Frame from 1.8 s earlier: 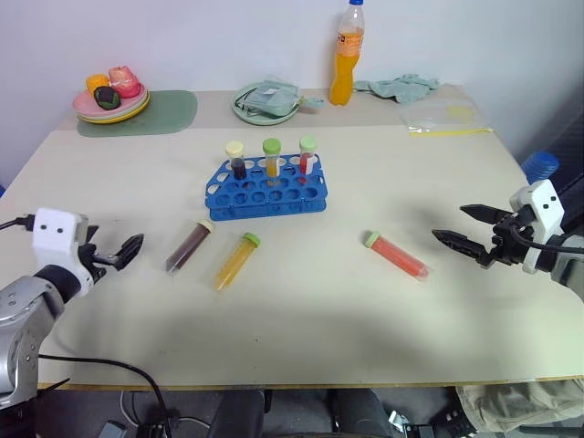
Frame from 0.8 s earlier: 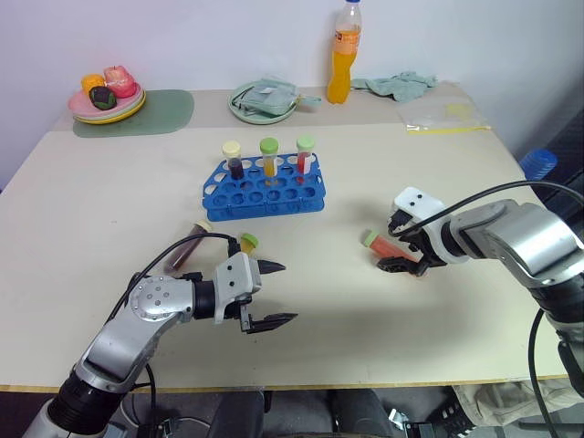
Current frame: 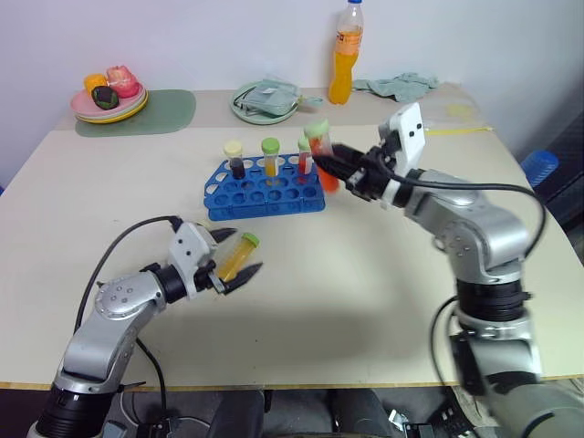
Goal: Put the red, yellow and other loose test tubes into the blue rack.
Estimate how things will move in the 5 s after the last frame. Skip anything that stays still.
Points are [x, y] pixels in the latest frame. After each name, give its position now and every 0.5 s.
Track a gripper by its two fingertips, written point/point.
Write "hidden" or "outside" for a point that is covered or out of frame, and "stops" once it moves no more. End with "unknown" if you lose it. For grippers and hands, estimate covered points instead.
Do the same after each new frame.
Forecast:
red test tube with light green cap: [323, 156] [303, 160] [299, 167] [295, 175] [296, 183] [299, 182] [302, 182] [303, 182] [307, 182] [311, 182] [316, 183]
yellow test tube with green cap: [235, 262] [230, 264] [225, 265] [224, 266] [224, 265] [227, 264] [230, 263] [226, 256] [243, 230] [264, 198] [286, 167]
dark brown test tube with cream cap: [187, 247] [182, 249] [177, 251] [176, 252] [176, 252] [178, 251] [183, 249] [182, 249] [184, 248] [188, 246] [192, 244]
left gripper: [238, 230]/[264, 263] [202, 207]/[235, 229] [204, 210]/[236, 231] [208, 204]/[240, 226] [206, 199]/[240, 219] [203, 205]/[233, 228] [223, 232]/[252, 255] [230, 239]/[246, 251] [243, 215]/[259, 222] [260, 186]/[278, 188] [276, 156]/[297, 154]
right gripper: [312, 157]/[330, 146] [294, 150]/[313, 148] [290, 157]/[308, 154] [280, 151]/[307, 142] [278, 150]/[316, 130] [295, 187]/[325, 151] [311, 258]/[324, 210] [307, 270]/[319, 223] [304, 269]/[318, 224] [302, 268]/[319, 226] [300, 266]/[319, 227]

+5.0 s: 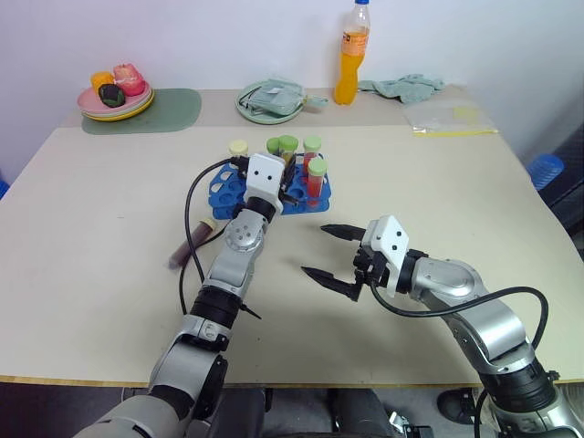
yellow test tube with green cap: [286, 167] [281, 166] [278, 166] [278, 166] [278, 166] [279, 166] [277, 167] [274, 170] [272, 180] [273, 187] [274, 186]
dark brown test tube with cream cap: [192, 244] [187, 244] [180, 242] [174, 239] stops
left gripper: [276, 156]/[297, 154] [263, 148]/[294, 155] [258, 145]/[294, 159] [264, 146]/[300, 162] [266, 162]/[302, 174] [267, 162]/[294, 170] [268, 164]/[290, 169] [267, 166]/[287, 170] [260, 171]/[289, 177] [234, 181]/[269, 190] [195, 201]/[224, 217]

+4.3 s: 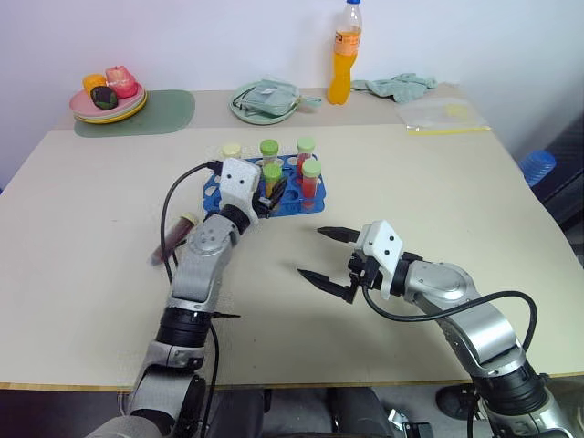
dark brown test tube with cream cap: [173, 239] [174, 239] [174, 238] [181, 219] [239, 159] [240, 170] stops
left gripper: [250, 172]/[287, 179] [211, 193]/[242, 206] [172, 214]/[197, 233] [174, 206]/[191, 217] [229, 152]/[251, 155] [229, 164]/[250, 165] [230, 166]/[255, 169] [226, 165]/[265, 176] [221, 168]/[263, 181] [230, 170]/[267, 179] [232, 172]/[255, 177]

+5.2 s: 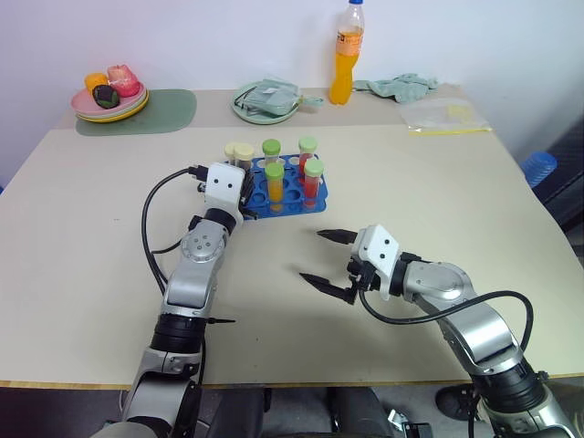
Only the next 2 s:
dark brown test tube with cream cap: [242, 172] [238, 179] [236, 187] [239, 191] [241, 191]
left gripper: [233, 172]/[253, 174] [229, 176]/[250, 178] [224, 178]/[256, 182] [195, 192]/[232, 203] [168, 207]/[202, 223]
right gripper: [298, 273]/[316, 233] [297, 272]/[315, 231] [297, 271]/[315, 230] [325, 259]/[345, 220] [366, 246]/[389, 213]

